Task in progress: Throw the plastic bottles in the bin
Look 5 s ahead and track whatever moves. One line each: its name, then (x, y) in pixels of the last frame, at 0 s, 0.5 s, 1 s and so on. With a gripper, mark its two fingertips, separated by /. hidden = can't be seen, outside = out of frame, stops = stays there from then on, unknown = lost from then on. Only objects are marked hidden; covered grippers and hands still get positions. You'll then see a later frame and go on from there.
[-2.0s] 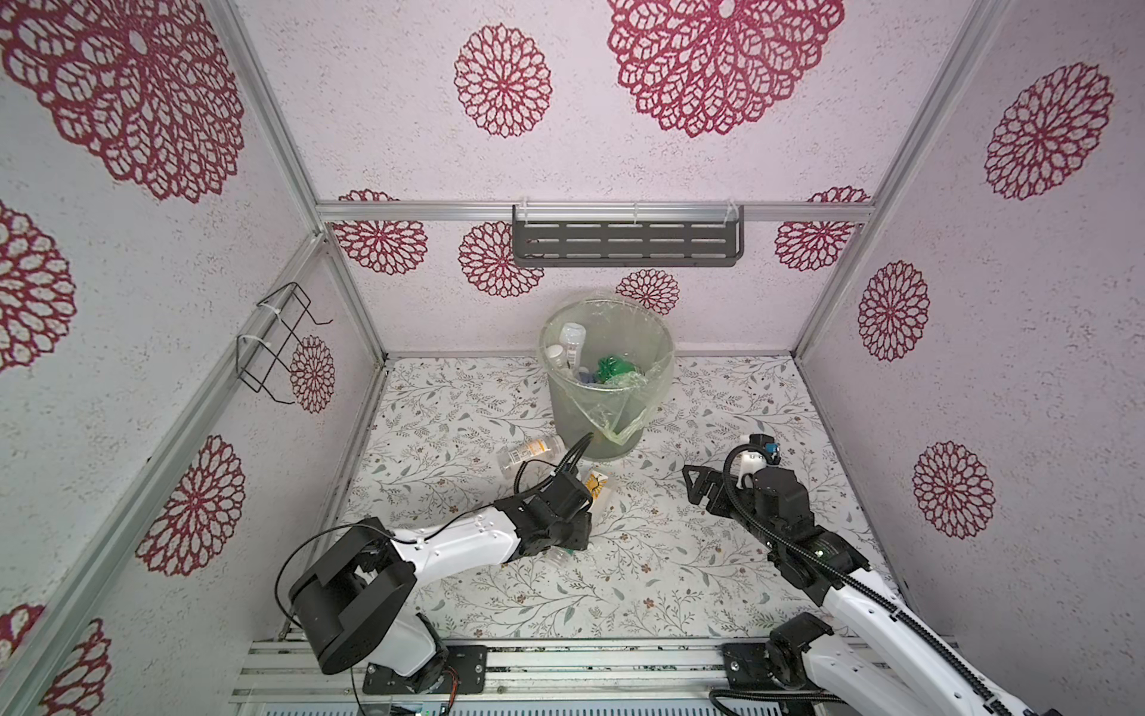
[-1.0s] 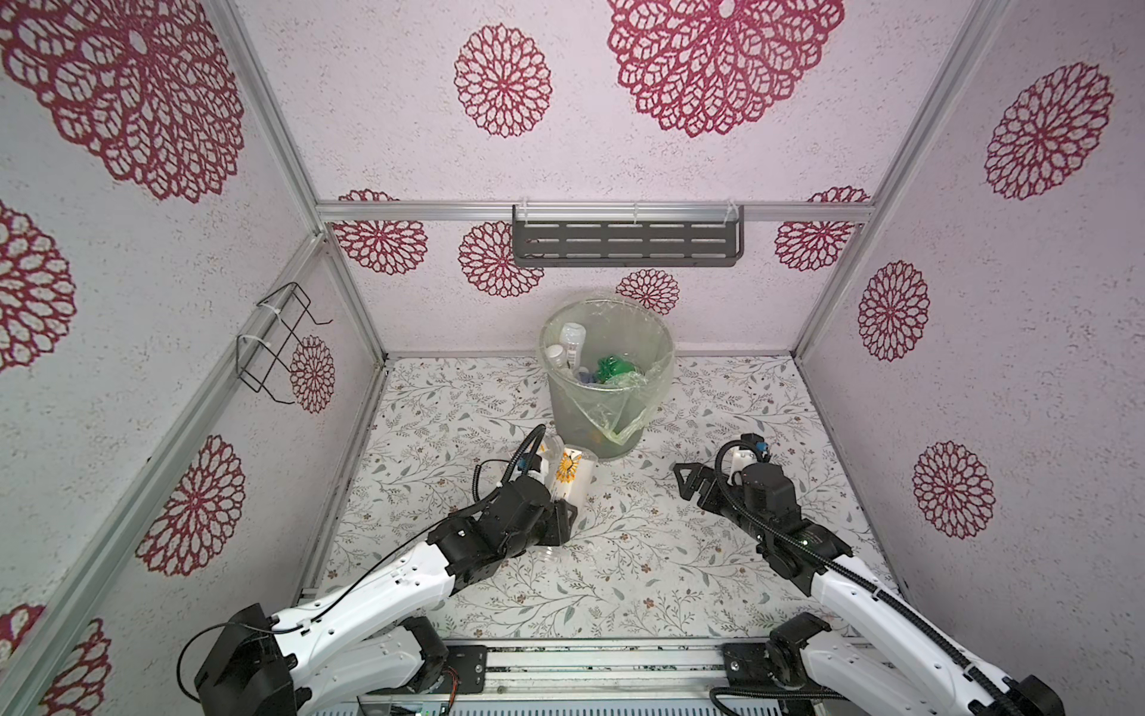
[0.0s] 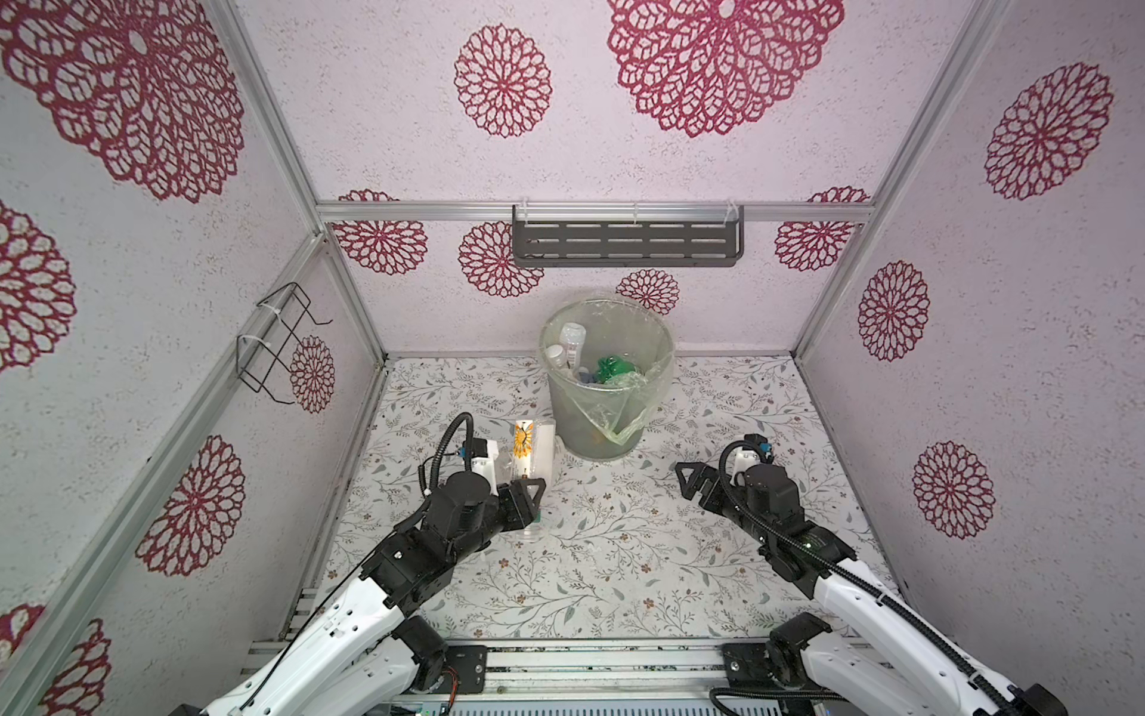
clear square bottle with yellow label: (531, 465) (518, 456) (561, 344) (584, 358) (587, 369) stops
robot's left gripper: (521, 487)/(543, 482) (510, 480)/(530, 473) (539, 381)/(563, 373) (541, 332)/(581, 311) (472, 398)/(512, 372) (473, 443)/(513, 421) (485, 446)/(525, 431) (503, 445)/(540, 431) (506, 442)/(545, 435) (512, 451)/(551, 446) (525, 469)/(564, 467)

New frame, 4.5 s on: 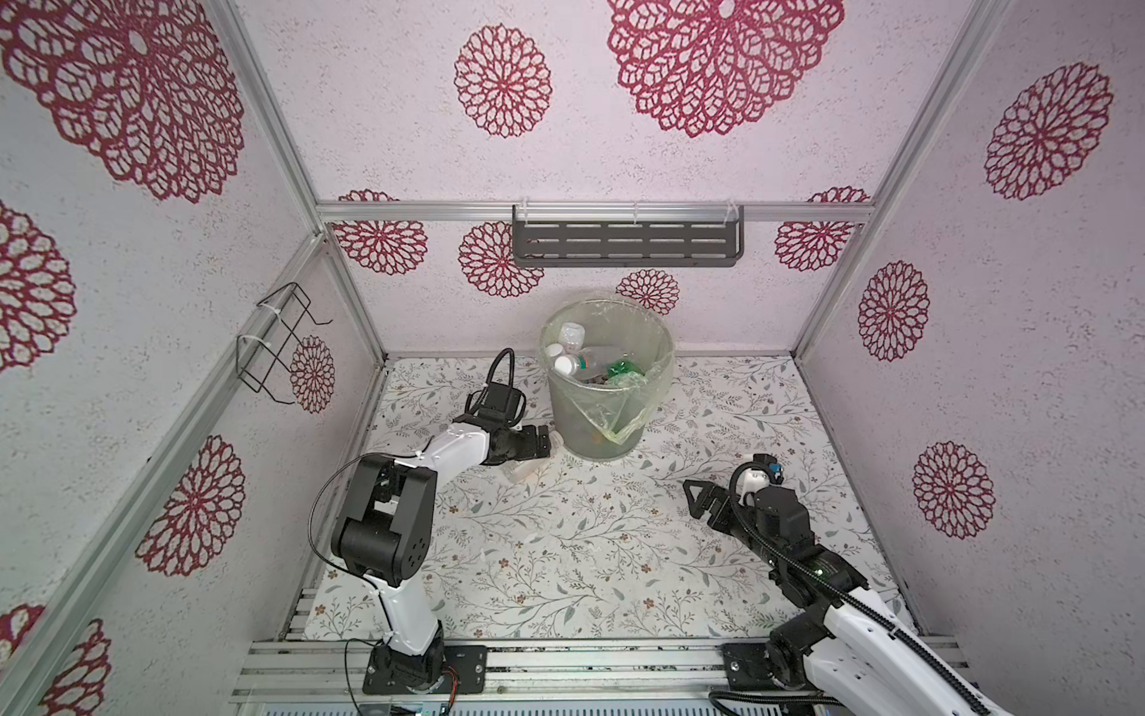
small clear bottle with orange label: (531, 460) (531, 466) (530, 474) (527, 482) (522, 482) (513, 458) (506, 426) (509, 390) (553, 326) (596, 321) (615, 342)
robot's left gripper: (512, 451)/(551, 446) (525, 469)/(564, 467) (526, 481)/(551, 479) (522, 503)/(546, 496) (520, 502)/(543, 493) (515, 488)/(538, 478) (511, 455)/(533, 444) (515, 412)/(538, 402) (533, 371)/(556, 359) (572, 320)/(608, 298) (482, 340)/(522, 318)

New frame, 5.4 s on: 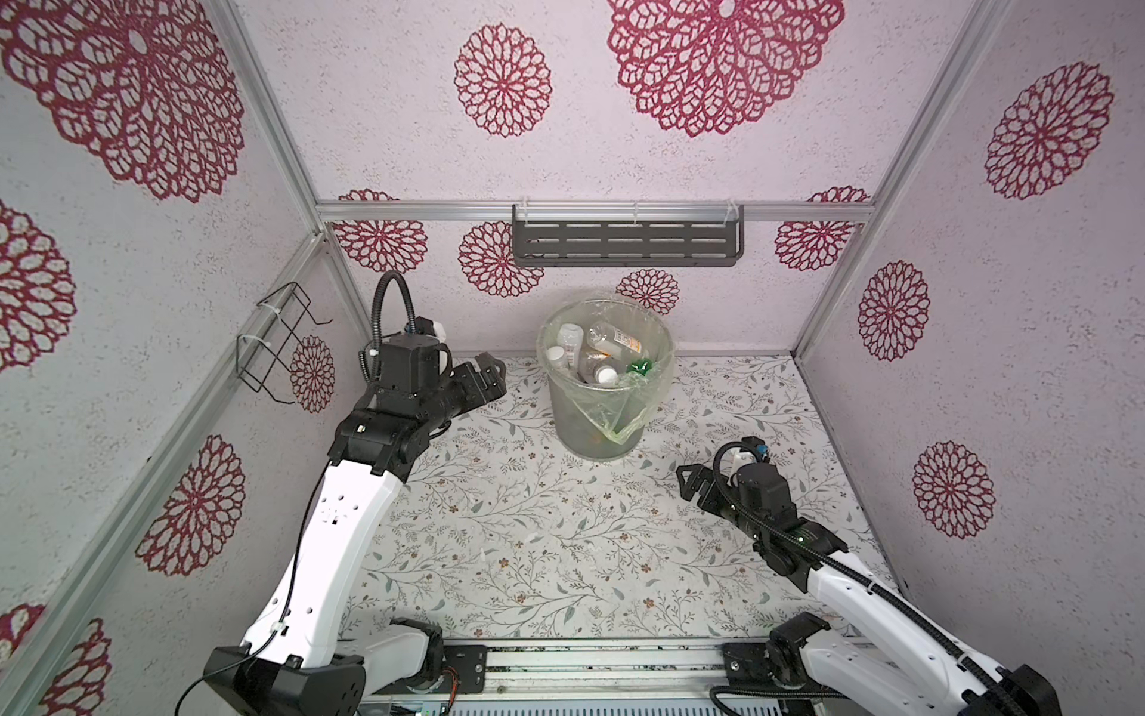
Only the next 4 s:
robot's left gripper: (457, 386)/(502, 366) (424, 424)/(474, 407) (399, 455)/(448, 436) (372, 479)/(417, 455) (371, 472)/(415, 449) (379, 469)/(423, 450) (381, 449)/(425, 432) stops
robot's right gripper: (679, 470)/(716, 486) (685, 466)/(728, 478) (708, 462)/(756, 472) (722, 457)/(773, 468) (737, 466)/(787, 479) (751, 462)/(800, 475) (776, 464)/(823, 484) (754, 457)/(802, 470) (740, 450)/(788, 457)

